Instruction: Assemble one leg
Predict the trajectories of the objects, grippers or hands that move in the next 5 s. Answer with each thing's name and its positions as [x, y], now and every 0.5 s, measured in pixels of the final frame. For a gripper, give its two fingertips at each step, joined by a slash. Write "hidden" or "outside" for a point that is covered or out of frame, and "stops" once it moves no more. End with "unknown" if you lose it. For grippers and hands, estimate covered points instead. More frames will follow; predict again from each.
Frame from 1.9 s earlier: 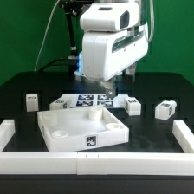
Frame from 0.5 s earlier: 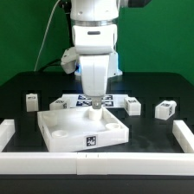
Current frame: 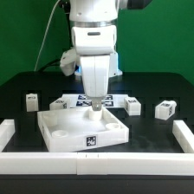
white square tabletop: [82, 128] [82, 128] [82, 128] [82, 128] [82, 129] [82, 131] [87, 133] [108, 134] [130, 138] [140, 141] [141, 141]
gripper: [96, 108]/[96, 95] [86, 110]/[78, 100] [81, 115]/[74, 105] [79, 123]/[74, 112] [78, 120]/[75, 114] [77, 118]/[76, 116] [85, 118]/[84, 117] [111, 119]/[111, 118] [133, 124]/[133, 123] [138, 125]/[137, 124] [139, 130]/[136, 120]

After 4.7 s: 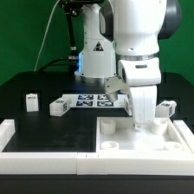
gripper: [138, 126]/[137, 123] [139, 131]/[135, 119] [139, 131]/[135, 118] [138, 108]/[137, 98] [132, 108]/[143, 99] [127, 106]/[153, 102] [132, 103]/[158, 104] [149, 101]/[175, 103] [145, 99]/[172, 101] [146, 98]/[171, 101] [152, 104]/[178, 107]

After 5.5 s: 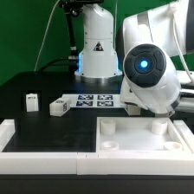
white table leg with tags: [166, 110] [166, 110] [166, 109] [166, 96] [170, 100] [173, 99] [180, 97] [173, 95] [172, 97] [184, 102] [179, 106]
gripper: [156, 107]/[181, 110] [163, 108]/[174, 109] [162, 107]/[174, 108] [161, 93]/[173, 93] [164, 98]/[177, 98] [163, 92]/[177, 91] [173, 92]/[187, 90] [161, 90]/[176, 88] [163, 92]/[178, 90] [175, 96]/[190, 94] [167, 100]/[183, 99]

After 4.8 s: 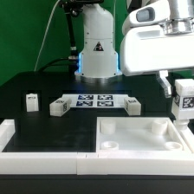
white square tabletop: [141, 141] [141, 141] [141, 141] [141, 141] [141, 141] [139, 141] [137, 141] stops
white table leg with tags: [184, 103] [170, 111] [171, 117] [174, 121] [175, 123] [173, 127] [171, 129] stops
gripper: [175, 95]/[191, 94] [160, 102]/[177, 101] [161, 110]/[177, 109] [161, 113]/[177, 112] [168, 114]/[184, 113] [162, 121]/[177, 119] [153, 122]/[186, 119] [150, 118]/[186, 116] [150, 110]/[186, 107] [151, 113]/[186, 109] [151, 113]/[186, 109]

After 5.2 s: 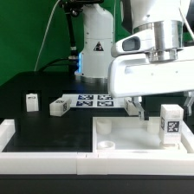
white square tabletop: [137, 141] [137, 141] [137, 141] [137, 141] [137, 141] [138, 141] [139, 141] [142, 140] stops
white table leg with tags: [171, 129] [171, 129] [171, 129] [171, 129] [171, 129] [171, 129] [171, 129] [175, 128] stops
gripper: [151, 113]/[186, 110] [151, 108]/[187, 104] [151, 109]/[187, 104] [151, 115]/[186, 110] [158, 115]/[181, 112] [161, 115]/[177, 113] [165, 114]/[181, 115] [175, 112]/[184, 117] [169, 110]/[192, 119] [159, 114]/outside [158, 119]/[189, 113]

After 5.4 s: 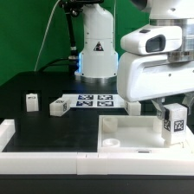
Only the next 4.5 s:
gripper: [165, 118]/[183, 114] [168, 116]/[185, 117] [171, 115]/[184, 119] [168, 113]/[190, 122] [160, 115]/outside [158, 119]/[192, 115] [168, 118]/[185, 116] [167, 116]/[182, 120] [170, 115]/[182, 122] [161, 112]/[192, 120]

